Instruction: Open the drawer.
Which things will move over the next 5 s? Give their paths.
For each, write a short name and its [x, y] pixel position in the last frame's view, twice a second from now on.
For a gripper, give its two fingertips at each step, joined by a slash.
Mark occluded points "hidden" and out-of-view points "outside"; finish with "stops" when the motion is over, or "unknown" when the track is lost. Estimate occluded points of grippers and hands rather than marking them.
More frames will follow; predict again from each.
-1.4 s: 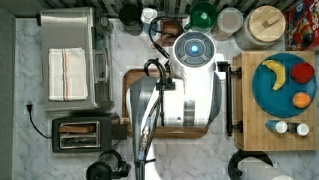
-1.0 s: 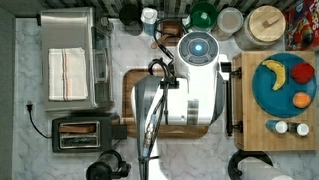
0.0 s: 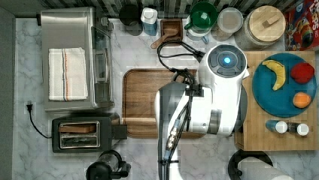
wooden drawer with black handle: [272, 101] [272, 101] [272, 101] [272, 101] [272, 101] [272, 101] [272, 101] [272, 101] [272, 101] [272, 101] [265, 101]
gripper: [217, 95]/[193, 87] [224, 94]/[198, 90] [231, 97]/[206, 97] [237, 103]/[213, 102] [239, 94]/[216, 95] [237, 97]/[214, 98] [240, 101]/[218, 101] [238, 106]/[217, 106] [235, 108]/[214, 106] [234, 108]/[214, 105] [230, 107]/[210, 103]

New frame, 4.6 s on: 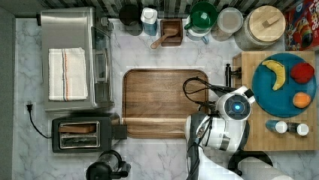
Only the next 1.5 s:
wooden drawer with black handle: [272, 101] [263, 101] [240, 101] [223, 101]
bag of potato chips: hidden hidden [227, 89] [220, 89]
small cream-colored box: hidden hidden [228, 115] [220, 115]
gripper: [234, 108]/[214, 105] [226, 106]/[206, 102] [201, 102]/[181, 99] [180, 101]/[160, 101]

